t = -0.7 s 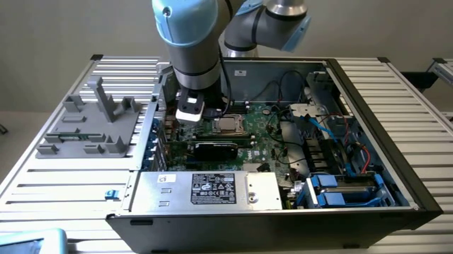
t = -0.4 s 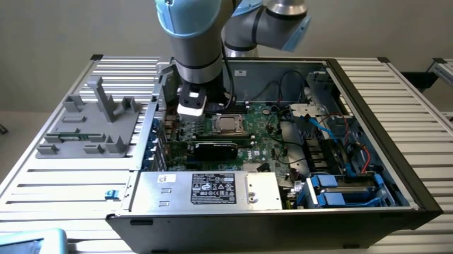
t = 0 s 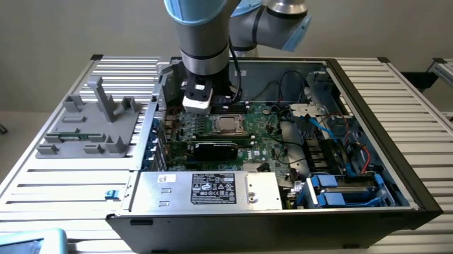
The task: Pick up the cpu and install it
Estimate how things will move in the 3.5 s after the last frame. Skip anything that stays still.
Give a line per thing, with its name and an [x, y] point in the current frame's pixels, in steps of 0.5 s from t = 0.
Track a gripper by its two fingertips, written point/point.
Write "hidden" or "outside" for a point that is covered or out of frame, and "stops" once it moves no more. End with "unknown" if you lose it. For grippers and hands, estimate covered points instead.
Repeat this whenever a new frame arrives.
gripper: [213, 110]/[214, 110] [217, 108]/[218, 108] [217, 110]/[217, 110] [217, 112]/[218, 112] [218, 111]/[219, 111] [223, 108]/[223, 108] [226, 104]/[227, 104] [230, 104]/[230, 104]

